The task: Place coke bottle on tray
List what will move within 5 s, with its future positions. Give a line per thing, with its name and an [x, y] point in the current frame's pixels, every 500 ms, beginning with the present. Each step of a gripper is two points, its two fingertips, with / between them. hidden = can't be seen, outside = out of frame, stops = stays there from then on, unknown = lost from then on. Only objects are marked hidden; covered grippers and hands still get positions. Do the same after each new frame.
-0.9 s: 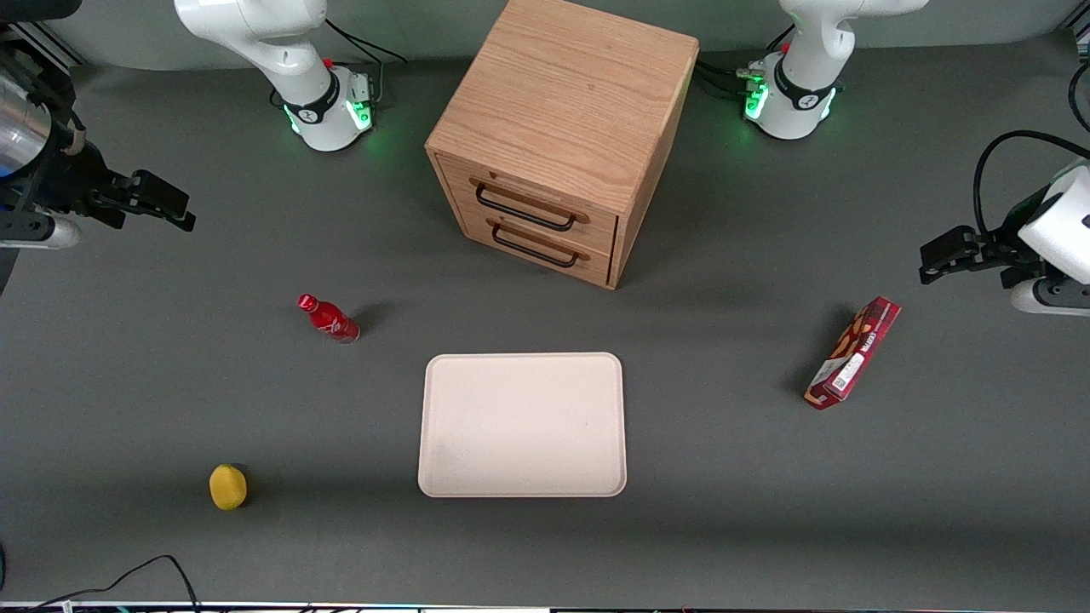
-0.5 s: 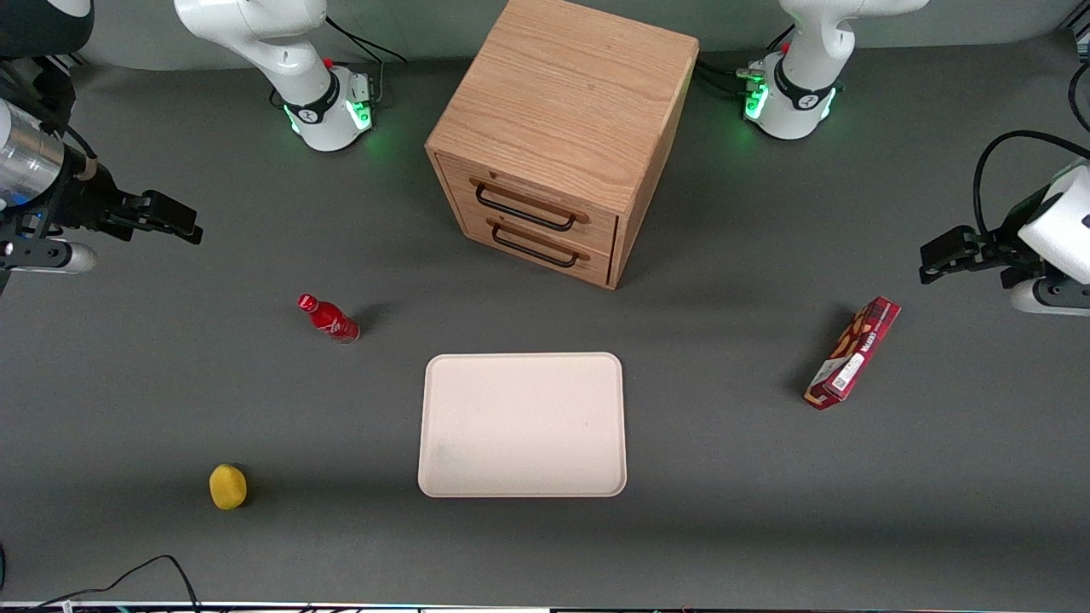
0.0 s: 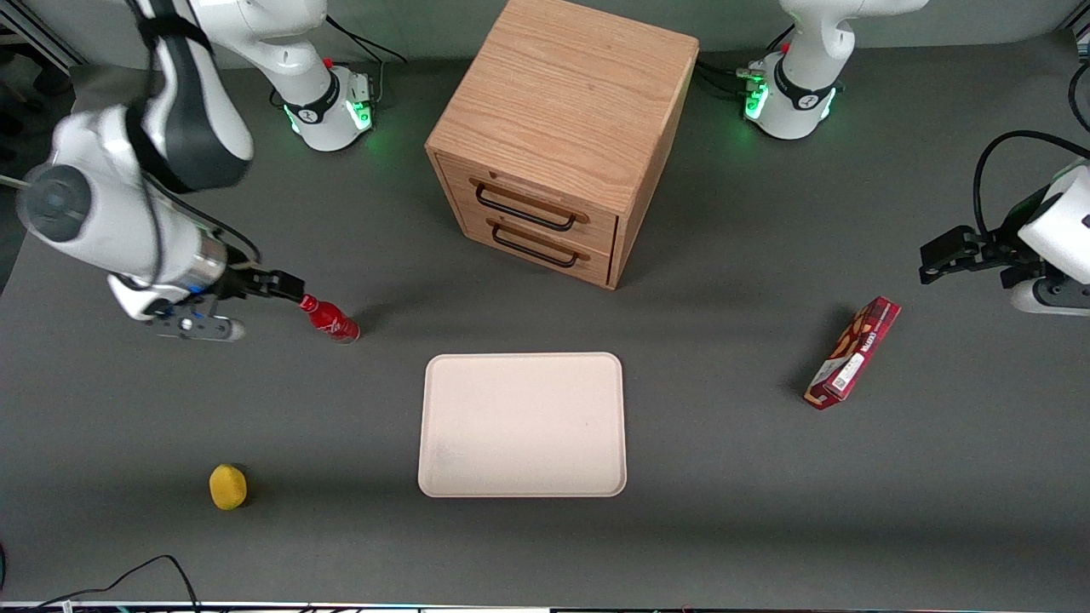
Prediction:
red coke bottle: [332, 320] [332, 320] [331, 318] [334, 329] [352, 383] [372, 435] [433, 467] stops
gripper: [244, 291]/[296, 295] [292, 310]/[334, 313] [313, 311]/[329, 312] [289, 305]/[306, 306] [229, 307]/[250, 308] [336, 428]/[354, 433] [404, 457]/[420, 463] [402, 453]/[423, 460] [367, 433]/[417, 450] [202, 322]/[272, 335] [103, 243]/[168, 253]

